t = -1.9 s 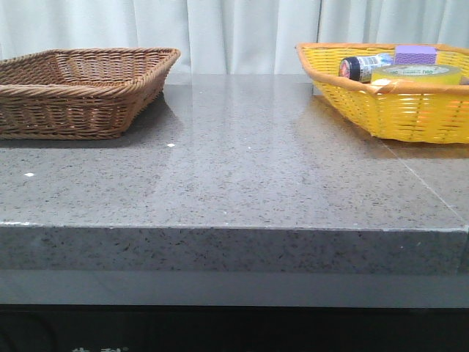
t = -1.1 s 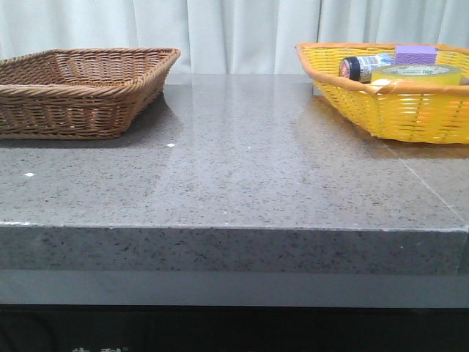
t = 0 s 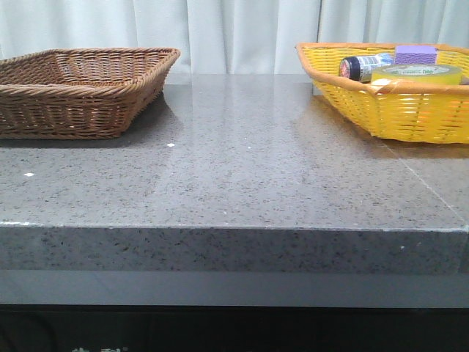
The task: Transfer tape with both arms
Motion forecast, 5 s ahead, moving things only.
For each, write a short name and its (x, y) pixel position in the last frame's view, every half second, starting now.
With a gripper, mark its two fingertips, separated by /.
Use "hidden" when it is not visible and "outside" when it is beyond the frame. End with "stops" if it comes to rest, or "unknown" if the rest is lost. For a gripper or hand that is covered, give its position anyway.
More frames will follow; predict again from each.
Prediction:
yellow tape roll: (416, 92) (416, 92) (416, 92) (416, 92) (416, 92) (416, 92) (415, 89) (415, 6) (344, 46) (268, 92) (237, 114)
robot's right gripper: outside outside outside outside (465, 3)/outside (432, 60)/(466, 65) (436, 82)/(452, 85) (440, 6)/(456, 9) outside (242, 55)/(256, 53) (253, 109)/(268, 104)

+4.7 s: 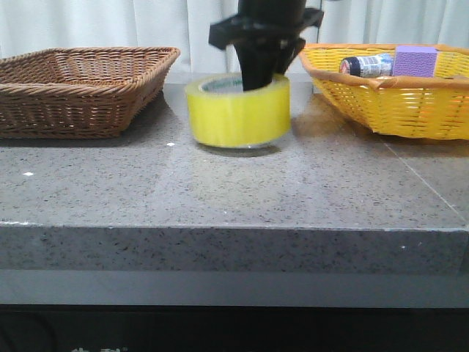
yellow tape roll: (237, 111) (237, 116) (237, 120) (237, 123) (237, 123) (237, 123) (237, 123) (237, 123) (237, 123) (234, 123) (232, 89)
robot's left gripper: outside outside outside outside outside outside outside (199, 17)/(210, 28) (233, 98)/(242, 114) (239, 132)/(247, 147) (240, 125)/(245, 132)
robot's right gripper: (253, 91)/(265, 87) (247, 98)/(270, 91) outside outside outside stops

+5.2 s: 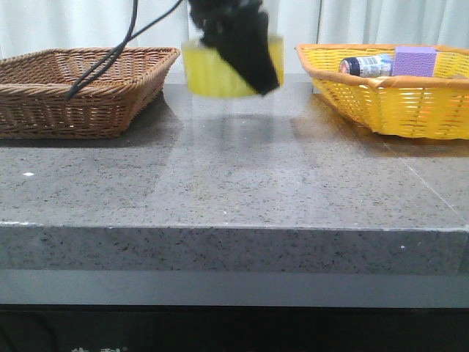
yellow tape roll: (232, 65) (144, 1) (115, 37) (85, 73) (74, 87) stops
robot's left gripper: (247, 78)/(254, 83) outside (88, 17)/(103, 18) (91, 71)/(107, 74) (85, 61)/(113, 65) outside outside outside outside outside outside

